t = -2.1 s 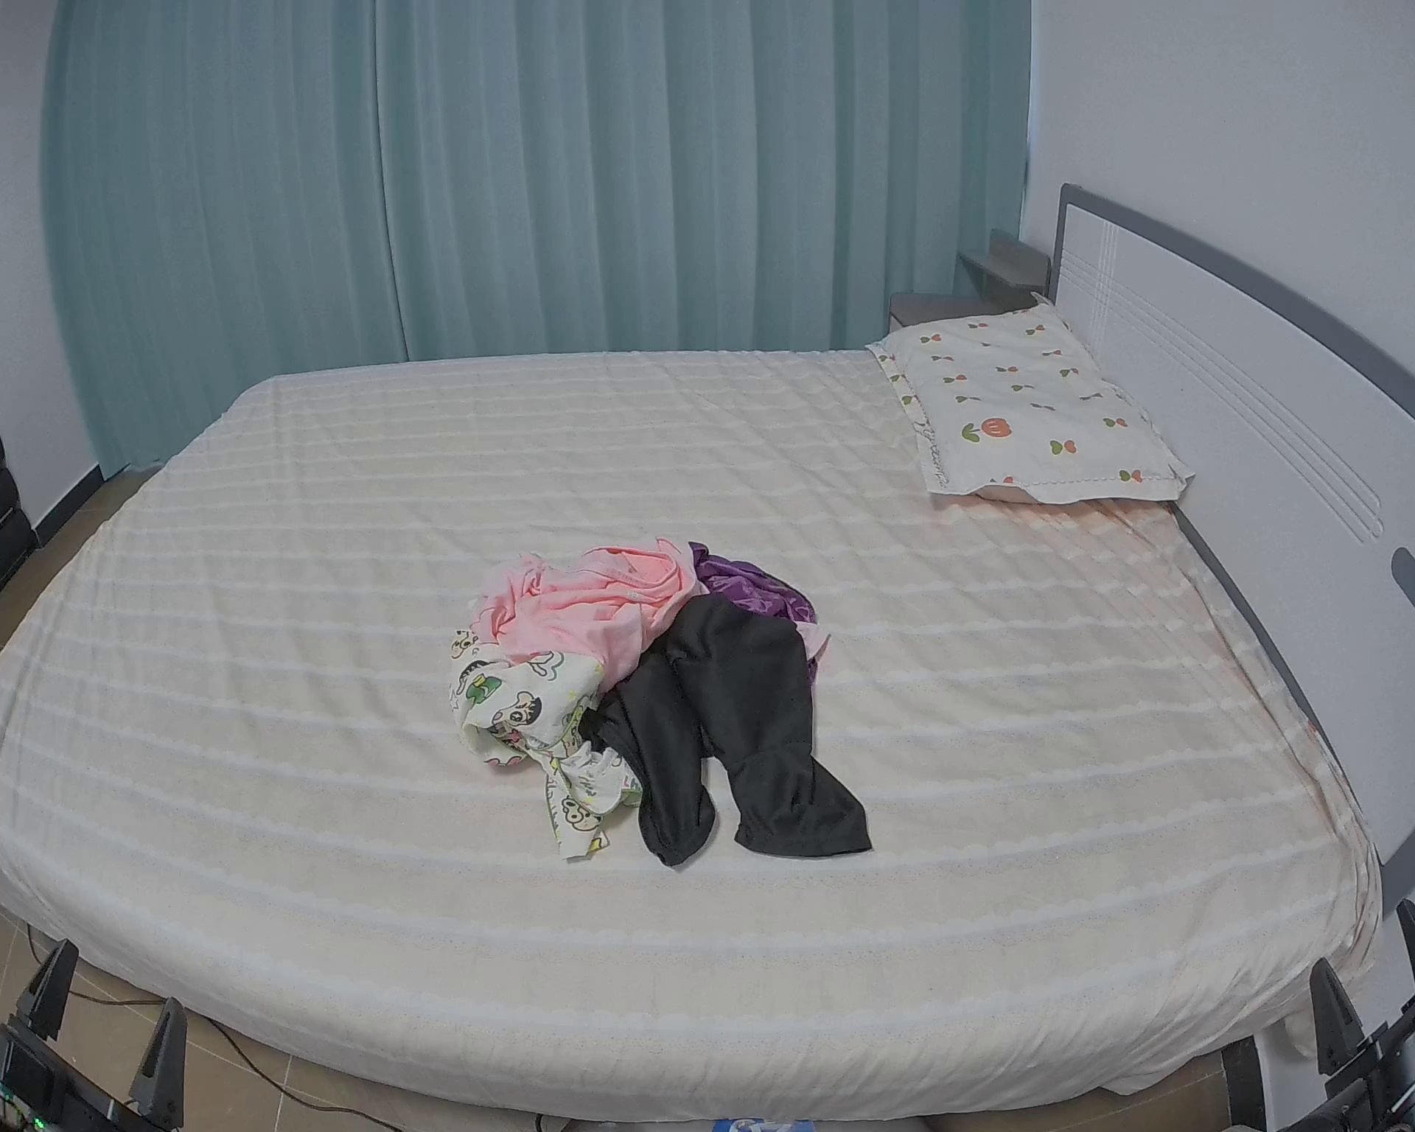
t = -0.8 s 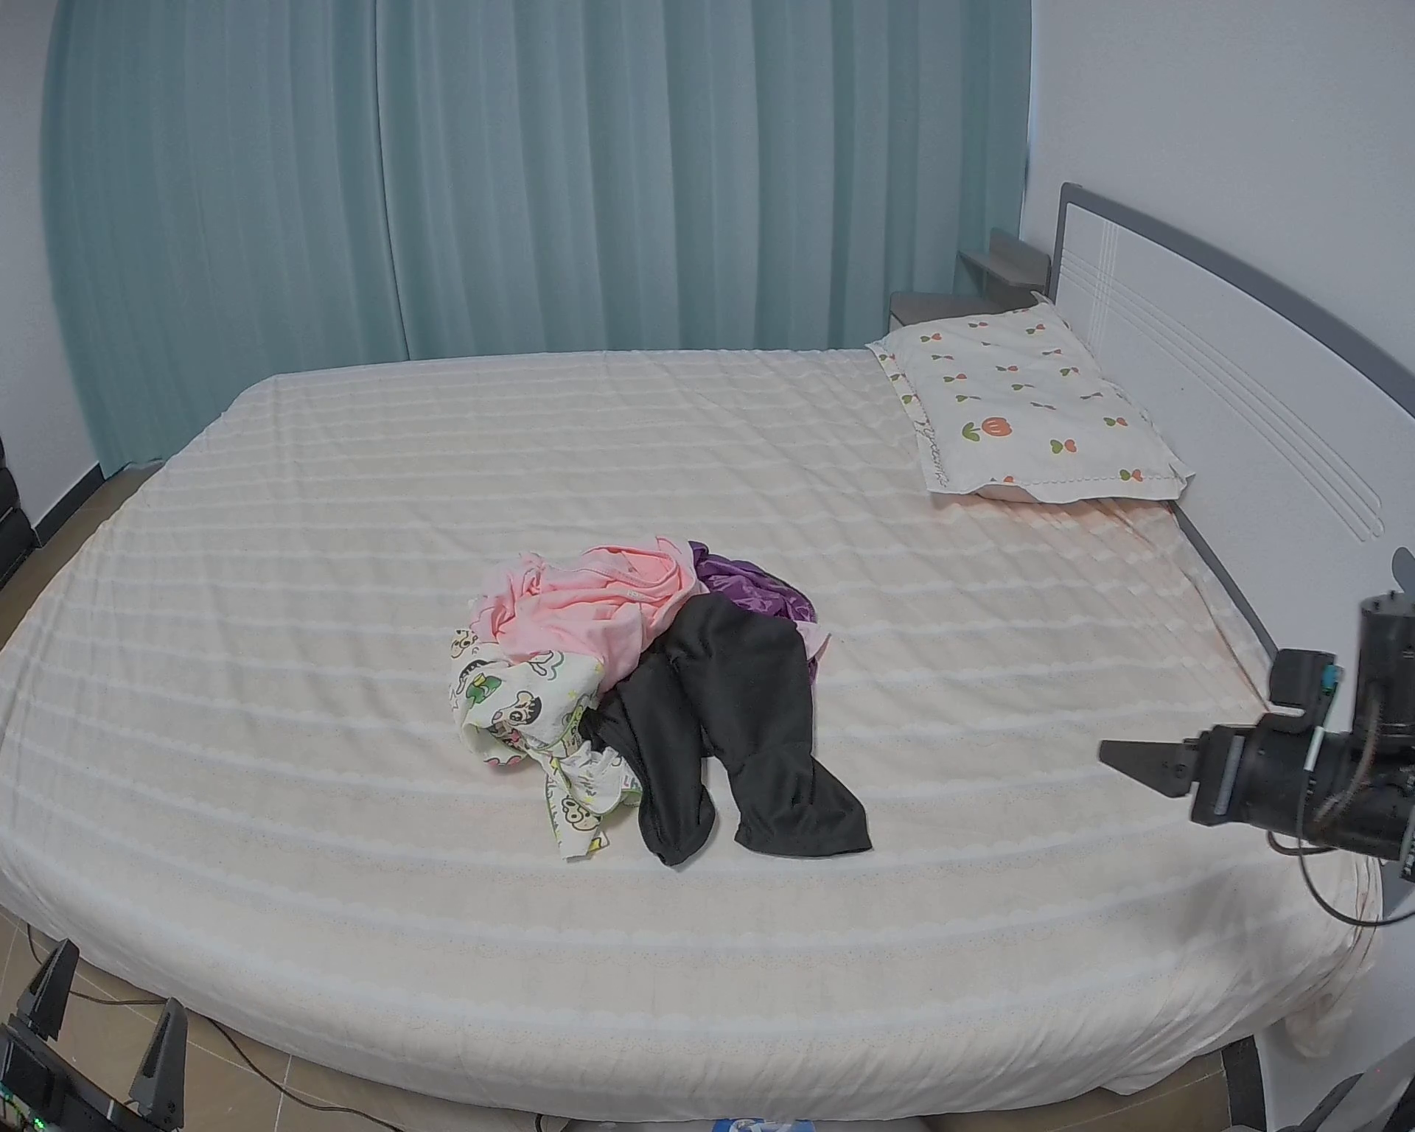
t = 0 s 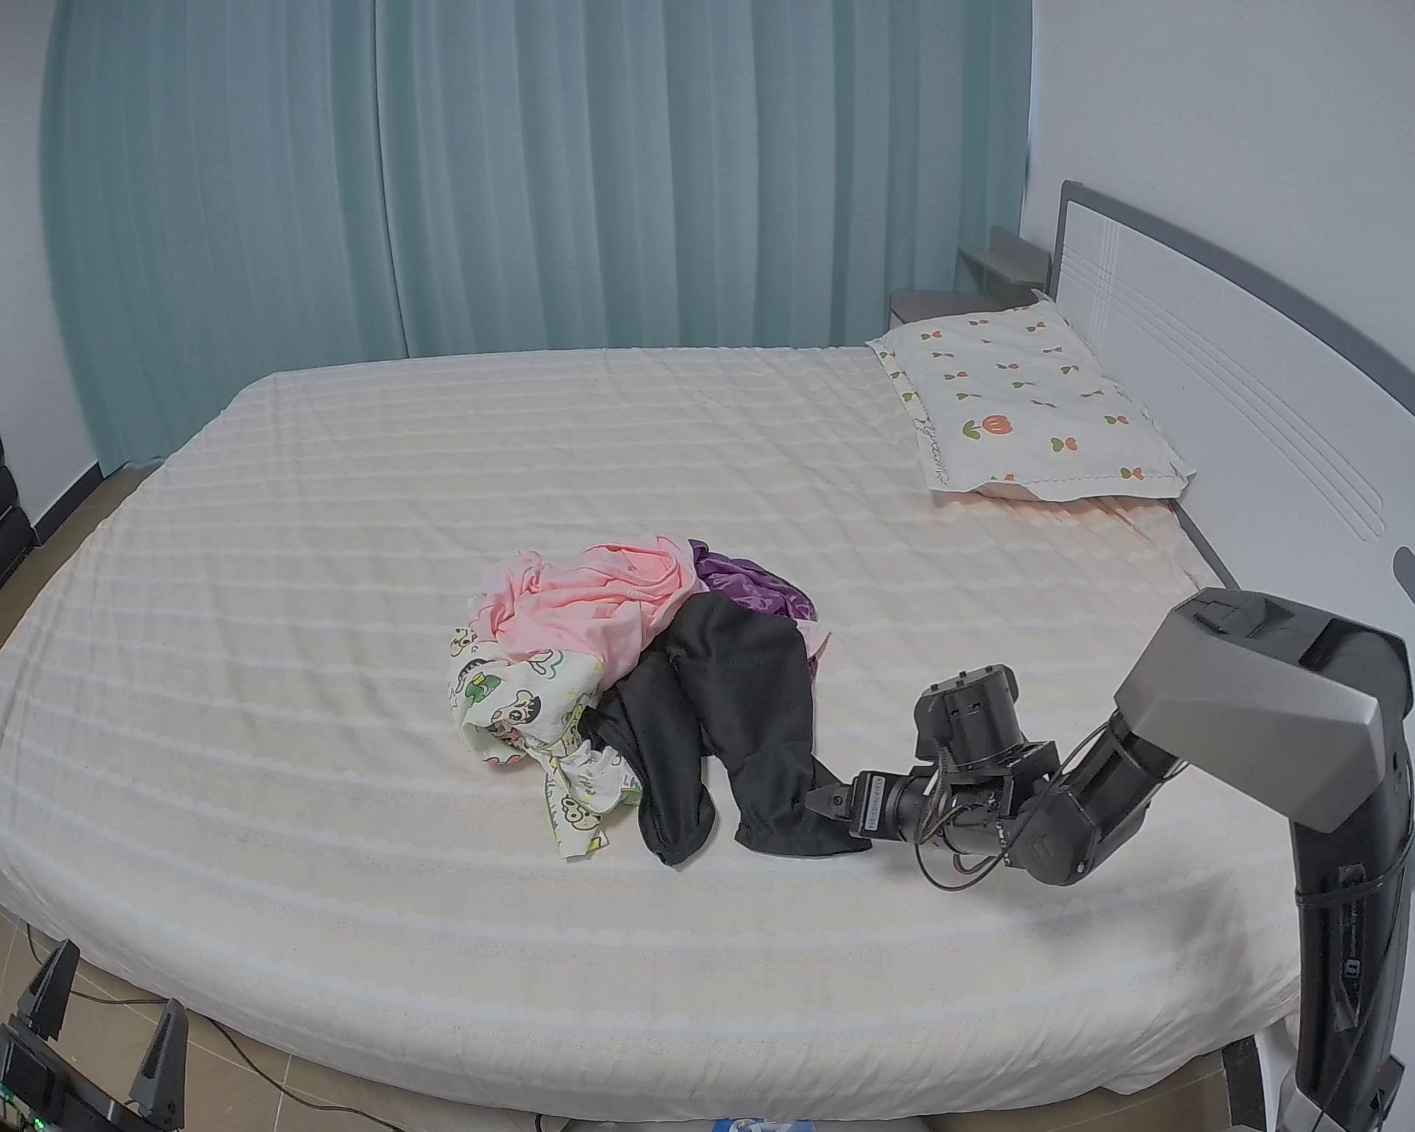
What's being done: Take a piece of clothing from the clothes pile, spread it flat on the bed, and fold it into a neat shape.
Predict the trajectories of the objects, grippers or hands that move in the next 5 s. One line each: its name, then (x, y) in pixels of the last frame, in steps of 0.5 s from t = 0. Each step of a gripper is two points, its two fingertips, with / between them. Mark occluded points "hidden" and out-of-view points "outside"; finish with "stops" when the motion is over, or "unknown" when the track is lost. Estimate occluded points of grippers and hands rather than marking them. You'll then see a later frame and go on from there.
black long-sleeved shirt: (725, 719) (723, 719) (724, 719) (730, 721) (733, 723) (735, 724) (736, 725) (736, 725) (736, 723) (758, 707) (753, 722)
robot's left gripper: (74, 944)/(175, 1003) (74, 944)/(175, 1003) (74, 944)/(176, 1003) (27, 854)/(119, 927) (216, 838)/(313, 880) (436, 849)/(542, 832) (619, 832)/(716, 797) (635, 828)/(729, 793) (673, 816)/(679, 813) (655, 683)/(661, 678) (555, 549)/(561, 541)
robot's right gripper: (810, 791)/(899, 804) (755, 799)/(828, 808) (803, 802)/(809, 804) (845, 802)/(851, 804) (854, 786)/(860, 787) (854, 781)/(859, 783) (856, 782)/(862, 784) (858, 784)/(864, 786) (852, 771)/(858, 773) (875, 633)/(880, 635) (921, 475)/(926, 478)

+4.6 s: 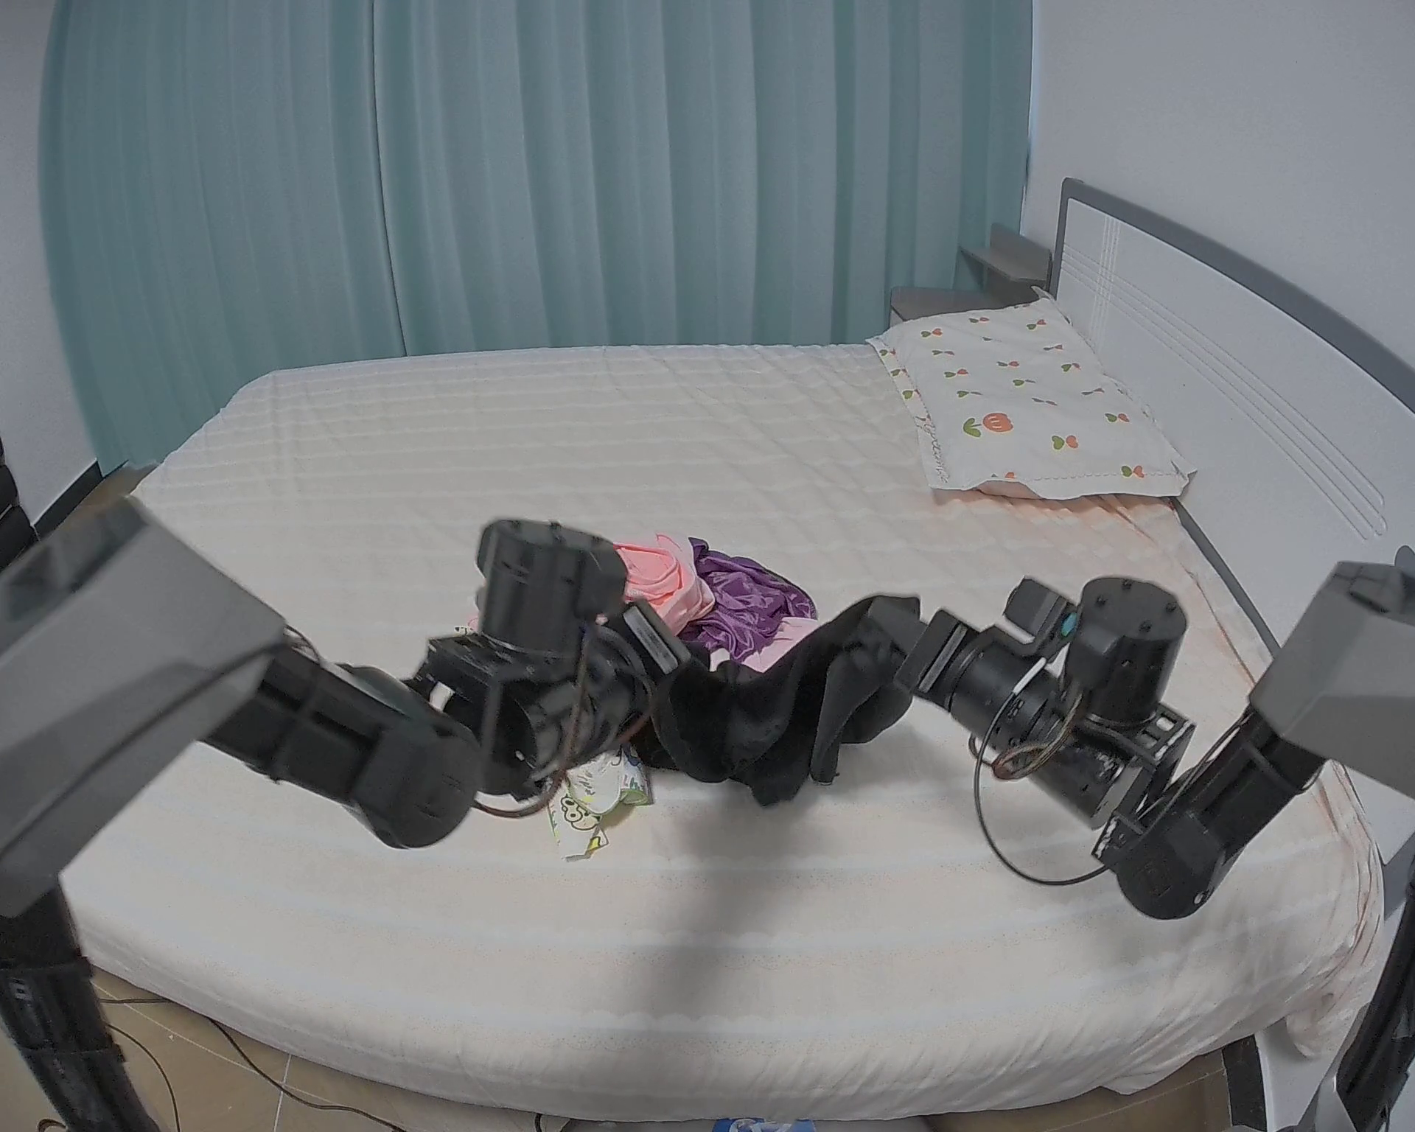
black long-sleeved shirt: (763, 703) (751, 727) (739, 751) (744, 751) (753, 746) (763, 740) (759, 738) (756, 743) (756, 750) (753, 754) (758, 763)
robot's left gripper: (639, 624)/(645, 618) (557, 581)/(563, 574) (592, 695)/(597, 688) (605, 723)/(610, 716) (600, 714)/(605, 707) (591, 699)/(595, 692) (579, 686)/(584, 679) (572, 682)/(577, 674) (555, 672)/(559, 665) (541, 658)/(545, 650) (544, 672)/(549, 665)
robot's right gripper: (890, 568)/(895, 571) (906, 501)/(911, 503) (853, 580)/(858, 582) (841, 610)/(846, 612) (831, 605)/(837, 607) (815, 587)/(820, 589) (800, 580)/(806, 582) (785, 589)/(790, 591) (783, 589)/(789, 591) (778, 590)/(784, 592) (780, 602)/(786, 604)

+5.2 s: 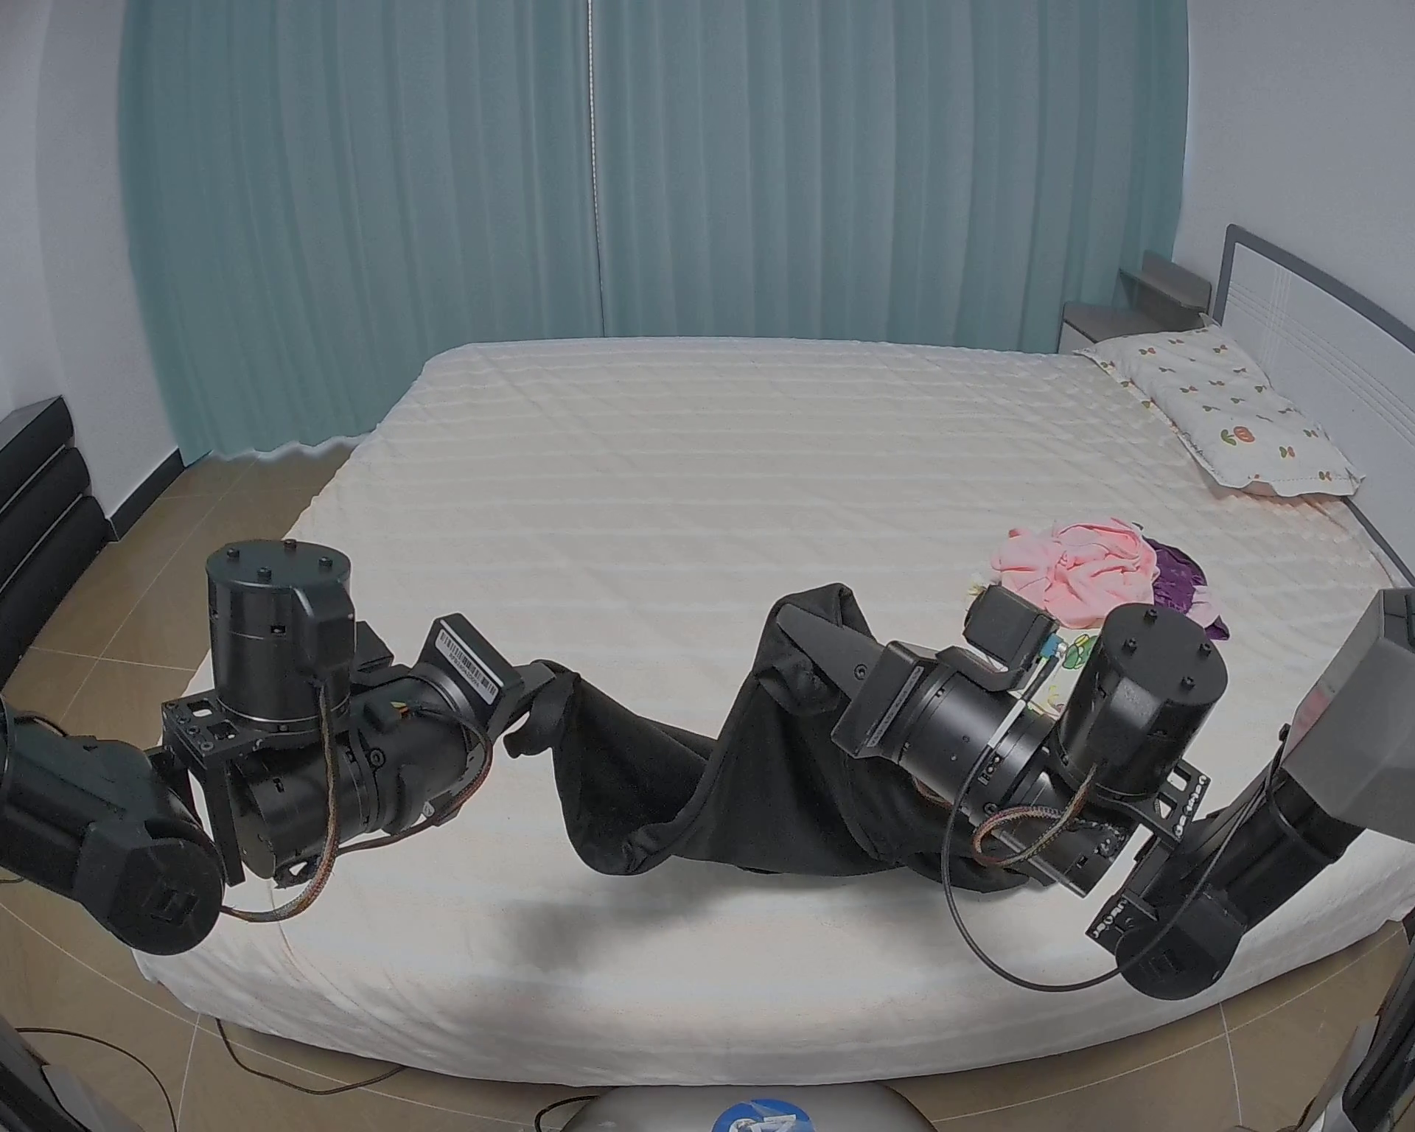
black long-sleeved shirt: (763, 767) (779, 791) (842, 769) (867, 733) (845, 710) (811, 756) (805, 769) (800, 803) (790, 848) (785, 871) (785, 875)
robot's left gripper: (548, 688)/(553, 681) (602, 755)/(607, 748) (589, 729)/(594, 720) (511, 548)/(514, 536) (541, 506)/(544, 497) (538, 545)/(540, 538) (541, 568)/(544, 561) (542, 580)/(545, 574) (546, 630)/(562, 584) (499, 666)/(530, 572) (471, 669)/(498, 576)
robot's right gripper: (797, 607)/(803, 609) (868, 675)/(873, 676) (1022, 627)/(1024, 628) (1226, 202)/(1224, 211) (980, 302)/(983, 307) (919, 385)/(923, 389) (930, 377)/(934, 380) (919, 414)/(924, 417) (885, 487)/(928, 514) (947, 590)/(1017, 621) (914, 675)/(991, 695)

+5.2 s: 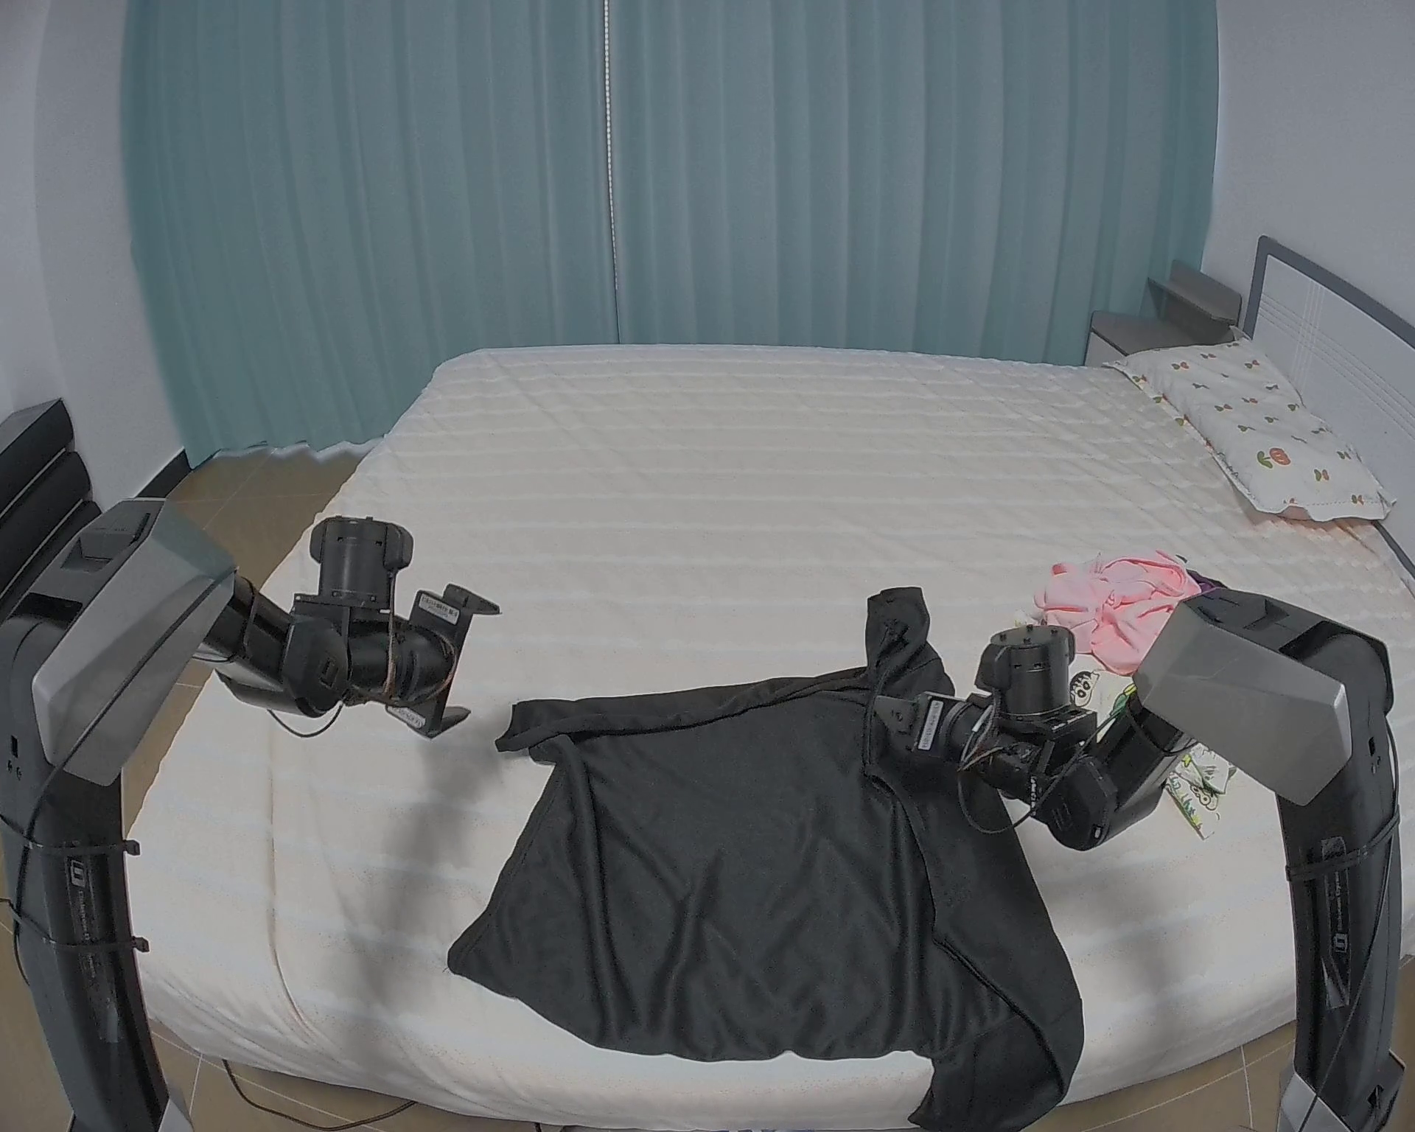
black long-sleeved shirt: (785, 875) (785, 875) (786, 875) (792, 871) (806, 862) (809, 860) (808, 848) (806, 826) (805, 819) stops
robot's left gripper: (465, 721)/(495, 627) (482, 773)/(509, 672) (485, 778)/(513, 675) (487, 788)/(516, 685) (492, 795)/(522, 692) (494, 796)/(524, 694) (512, 815)/(547, 713) stops
robot's right gripper: (885, 697)/(967, 713) (840, 719)/(927, 729) (892, 729)/(896, 730) (996, 697)/(1000, 699) (1079, 694)/(1084, 696) (1059, 679)/(1121, 710) (1028, 754)/(1097, 778) (977, 784)/(1054, 800) (1012, 799)/(1021, 800) (1088, 806)/(1092, 806) (1087, 781)/(1150, 799)

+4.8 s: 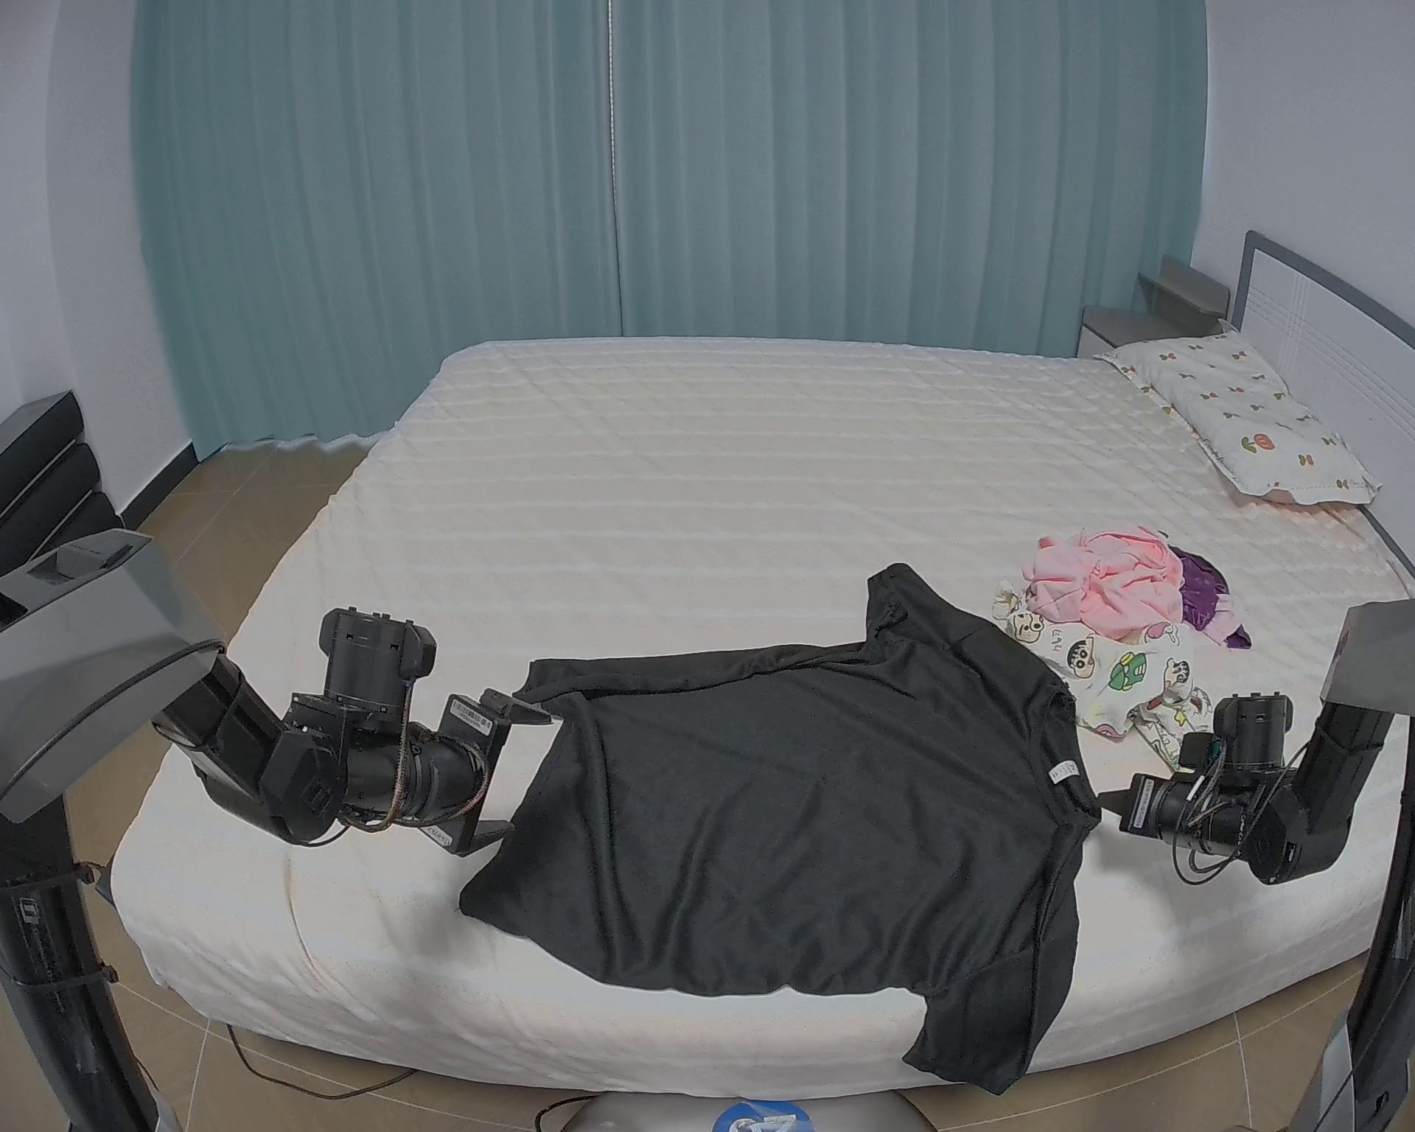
robot's left gripper: (513, 822)/(549, 720) (513, 822)/(549, 720) (513, 820)/(549, 718) (513, 822)/(549, 720) (510, 830)/(548, 730) (496, 869)/(554, 782) (464, 901)/(547, 845) (458, 906)/(543, 854) (473, 906)/(516, 883) (451, 939)/(456, 937) (426, 982)/(432, 980)
robot's right gripper: (1095, 789)/(1135, 798) (1054, 790)/(1120, 806) (1060, 810)/(1072, 812) (1118, 807)/(1121, 807) (1179, 828)/(1182, 828) (1157, 831)/(1190, 839) (1127, 817)/(1189, 836) (1129, 812)/(1191, 831) (1124, 813)/(1186, 832) (1111, 819)/(1174, 836) (1081, 860)/(1146, 876)

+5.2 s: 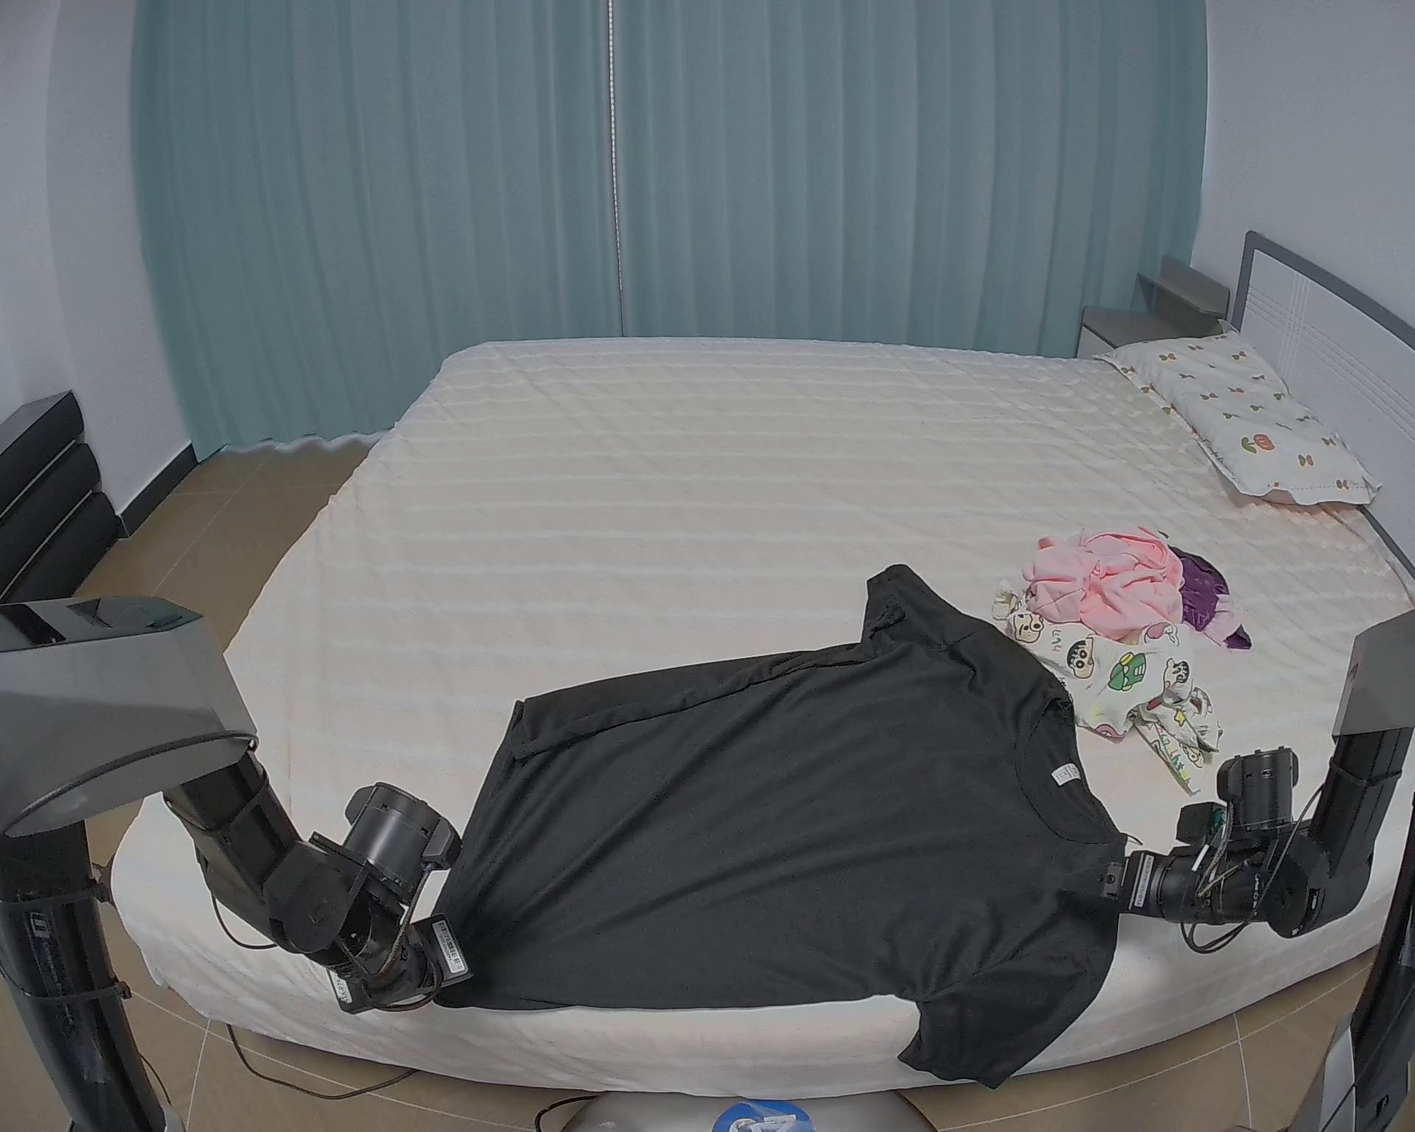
black long-sleeved shirt: (800, 836) (800, 836) (800, 840) (799, 845) (796, 853) (798, 880) stops
robot's left gripper: (426, 984)/(431, 982) (427, 981)/(433, 979) (423, 996)/(428, 994) (399, 1000)/(481, 971) (401, 903)/(485, 841) (420, 832)/(499, 765) (491, 775)/(559, 708) (488, 788)/(559, 725) (517, 791)/(586, 718) (580, 806)/(651, 733) (537, 748)/(601, 679)
robot's right gripper: (1068, 880)/(1133, 895) (1085, 891)/(1092, 892) (1116, 904)/(1120, 905) (1083, 886)/(1142, 903) (1090, 807)/(1143, 849) (1076, 804)/(1130, 844) (1070, 808)/(1126, 847) stops

